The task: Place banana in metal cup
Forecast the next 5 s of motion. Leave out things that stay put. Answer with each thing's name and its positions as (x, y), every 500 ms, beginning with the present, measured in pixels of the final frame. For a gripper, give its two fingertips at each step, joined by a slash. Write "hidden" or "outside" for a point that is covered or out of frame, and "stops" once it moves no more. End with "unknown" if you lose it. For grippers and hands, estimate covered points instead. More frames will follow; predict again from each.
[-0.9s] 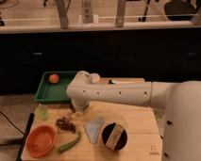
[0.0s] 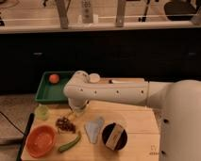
yellow banana: (78, 110) (77, 109) (75, 106) (74, 103) (73, 102) (73, 102) (75, 105) stops
robot's right gripper: (77, 116)/(76, 115) (77, 114)/(75, 112) (75, 110)/(73, 109) (72, 107)/(71, 106) (75, 108)/(69, 103) (80, 111)/(65, 100) (81, 112)/(65, 99) stops

